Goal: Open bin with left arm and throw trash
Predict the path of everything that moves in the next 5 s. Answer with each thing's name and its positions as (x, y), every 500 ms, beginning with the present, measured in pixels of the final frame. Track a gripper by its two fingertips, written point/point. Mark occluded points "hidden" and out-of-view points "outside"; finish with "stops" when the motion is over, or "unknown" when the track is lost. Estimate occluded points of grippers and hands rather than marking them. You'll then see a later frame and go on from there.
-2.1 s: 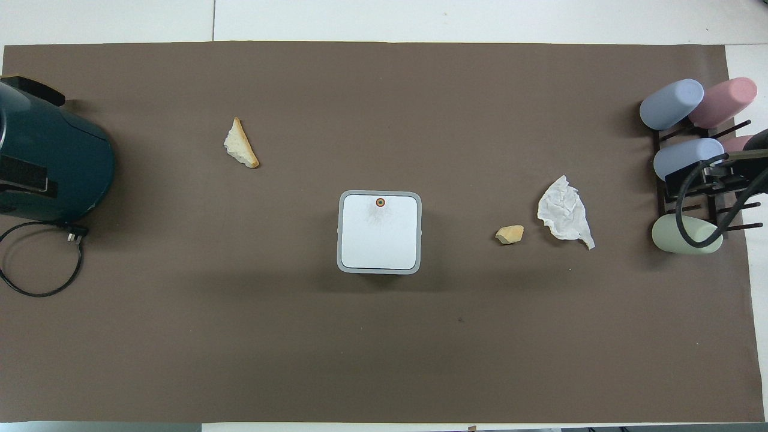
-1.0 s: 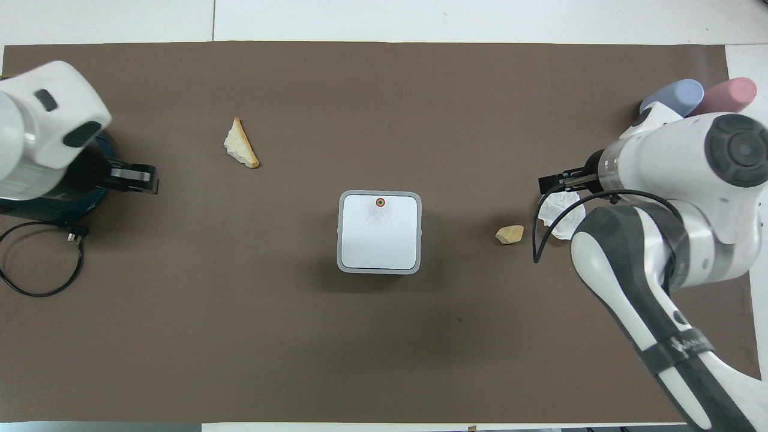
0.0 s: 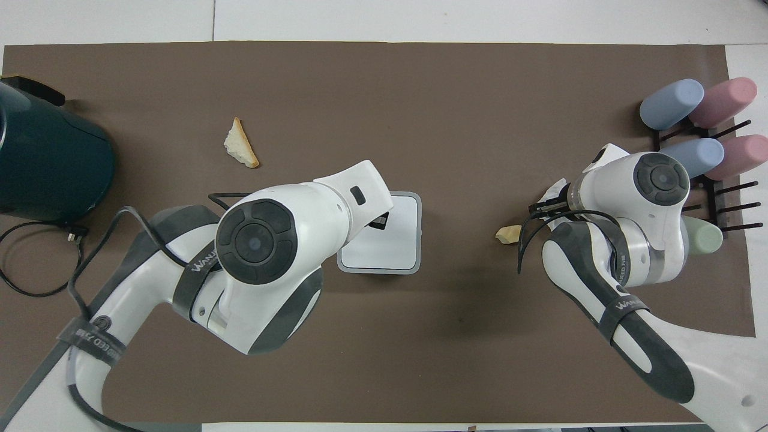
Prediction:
white bin lid: (379, 232) (379, 232) (379, 242) (378, 260) stops
crumpled white tissue: (565, 212) (565, 207) (551, 195) (484, 196) (375, 211) (371, 232) (365, 229) stops
robot's left gripper: (360, 200)/(359, 200) (375, 198)/(375, 198) (358, 227)/(358, 227) (245, 236)/(244, 236) (156, 219)/(112, 223) (88, 186)/(22, 194) (133, 159)/(73, 169) (218, 139)/(171, 159) (252, 140)/(213, 161) (262, 150)/(230, 168) (256, 155)/(249, 158)
robot's right gripper: (565, 205)/(535, 211) (551, 211)/(551, 211) (540, 186)/(539, 186) (472, 175)/(471, 174) (365, 188)/(365, 188) (377, 215)/(359, 205) (424, 193)/(378, 176) (527, 168)/(485, 176) (524, 211)/(485, 223) (527, 219)/(489, 231) (516, 226)/(496, 232)

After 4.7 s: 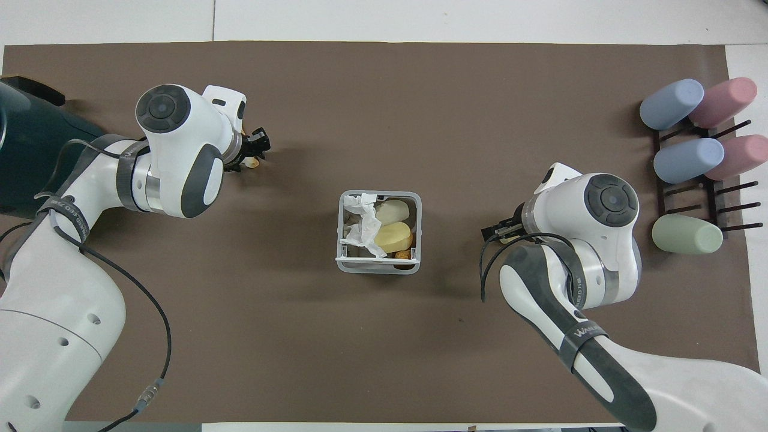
triangular bread slice: (241, 144) (238, 137) hidden hidden hidden (374, 227) stops
small bread chunk: (510, 234) hidden hidden (528, 212) (517, 197) (475, 197) (419, 215) (371, 234) (361, 250) stops
robot's left gripper: (260, 152)/(236, 165) (252, 153)/(245, 157) (298, 183)/(293, 185) (370, 223)/(364, 224) (391, 236)/(364, 243) (388, 223)/(339, 237) (273, 194)/(221, 205) (157, 183)/(99, 191) (72, 177)/(4, 183) (52, 183)/outside (54, 186)/outside
robot's right gripper: (525, 221)/(490, 233) (511, 227)/(501, 230) (516, 208)/(512, 210) (519, 200)/(515, 201) (514, 186)/(510, 187) (471, 189)/(466, 188) (386, 206)/(382, 203) (386, 229)/(355, 208) (412, 219)/(366, 197) (549, 174)/(493, 170) (687, 194)/(622, 196)

